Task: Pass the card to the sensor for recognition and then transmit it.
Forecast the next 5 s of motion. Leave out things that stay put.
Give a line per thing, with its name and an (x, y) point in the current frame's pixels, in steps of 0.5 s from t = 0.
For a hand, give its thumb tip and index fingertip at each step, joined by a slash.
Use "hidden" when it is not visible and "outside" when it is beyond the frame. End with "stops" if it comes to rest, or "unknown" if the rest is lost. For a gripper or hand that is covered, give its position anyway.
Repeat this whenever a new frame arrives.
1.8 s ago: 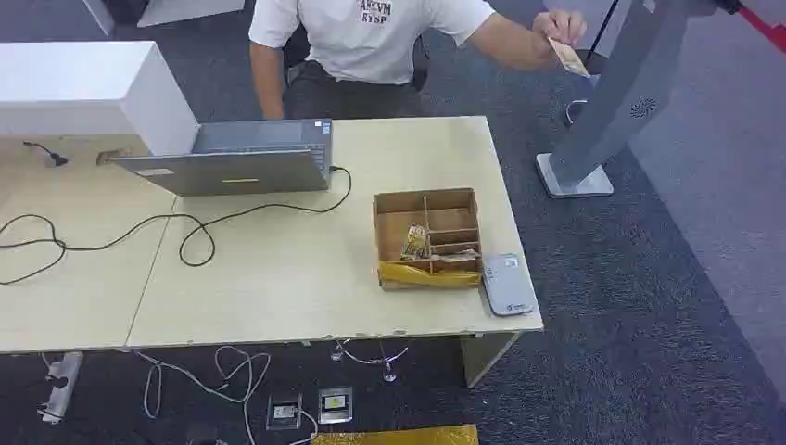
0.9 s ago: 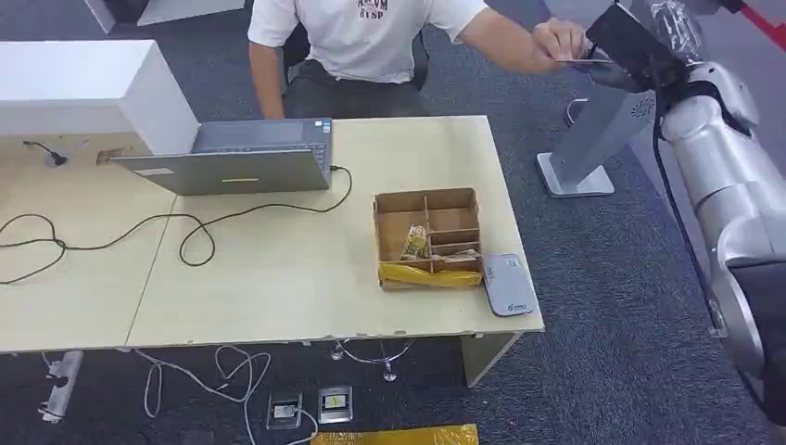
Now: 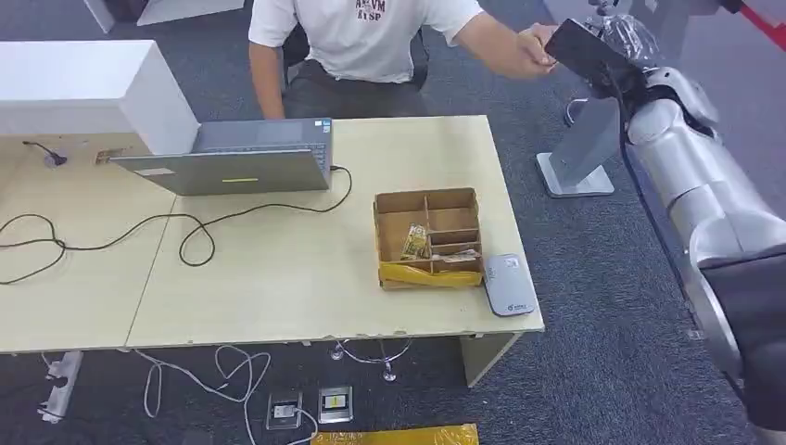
beige printed card: (562, 57) (555, 81) (547, 170) (540, 203) (533, 236) (528, 252) (525, 263) (524, 271) (524, 272) (523, 272) (532, 231)
human hand: (545, 63)/(555, 54) (451, 155)/(459, 163) (450, 163)/(461, 171) (449, 162)/(460, 169) (448, 160)/(459, 166) (450, 161)/(461, 167) (451, 162)/(462, 168) (451, 164)/(463, 169) (451, 165)/(462, 170) (450, 165)/(462, 170) (449, 157)/(463, 165)
right robot hand: (571, 66)/(576, 42) (566, 90)/(565, 69) (556, 179)/(554, 159) (547, 212)/(543, 191) (538, 244)/(533, 223) (533, 260)/(524, 240) (530, 270)/(520, 250) (529, 278)/(522, 257) (529, 280)/(521, 260) (528, 280)/(519, 260) (536, 239)/(530, 218)

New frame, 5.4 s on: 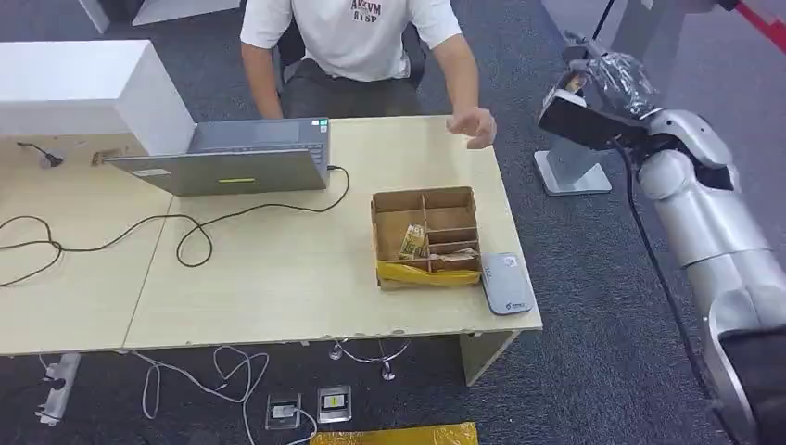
beige printed card: (572, 87) (538, 38) (499, 52) (469, 96) (447, 155) stops
human hand: (448, 127)/(469, 145) (493, 76)/(502, 100) (486, 64)/(479, 97) (472, 87)/(467, 113) (455, 134)/(464, 142) (484, 167)/(502, 176) stops
right robot hand: (574, 98)/(571, 74) (543, 49)/(536, 24) (506, 62)/(497, 39) (476, 88)/(478, 47) (452, 124)/(473, 56) (454, 183)/(478, 124) (473, 215)/(495, 156) (487, 239)/(507, 180) (501, 263)/(518, 203) (476, 264)/(484, 203) (462, 265)/(471, 207)

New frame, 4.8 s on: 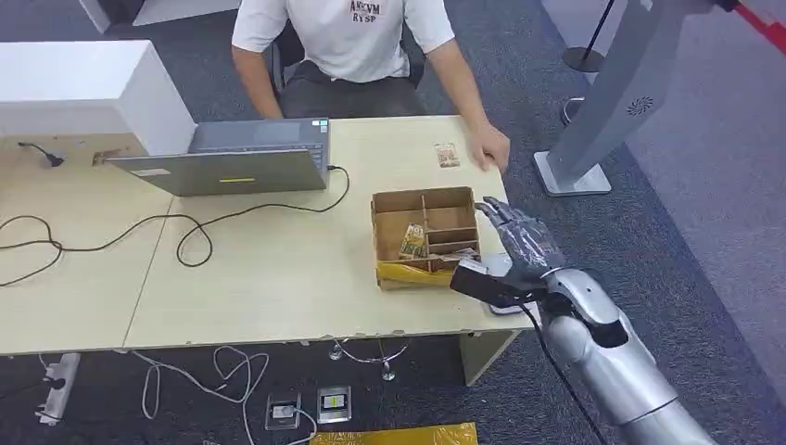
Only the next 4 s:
small pale card packet: (456, 256) (456, 256) (456, 256) (456, 256) (459, 256) (463, 261) (493, 214) (497, 138) (494, 58)
human hand: (484, 168)/(502, 171) (484, 168)/(502, 171) (484, 168)/(502, 171) (484, 168)/(502, 171) (484, 168)/(502, 171) (484, 168)/(502, 171) (487, 162)/(505, 163) (484, 116)/(499, 119) (480, 60)/(489, 67)
right robot hand: (467, 263)/(475, 205) (456, 267)/(464, 209) (446, 270)/(453, 215) (445, 272)/(450, 221) (450, 270)/(452, 245) (456, 271)/(450, 256) (483, 226)/(473, 206) (493, 151)/(483, 128) (497, 70)/(488, 46)

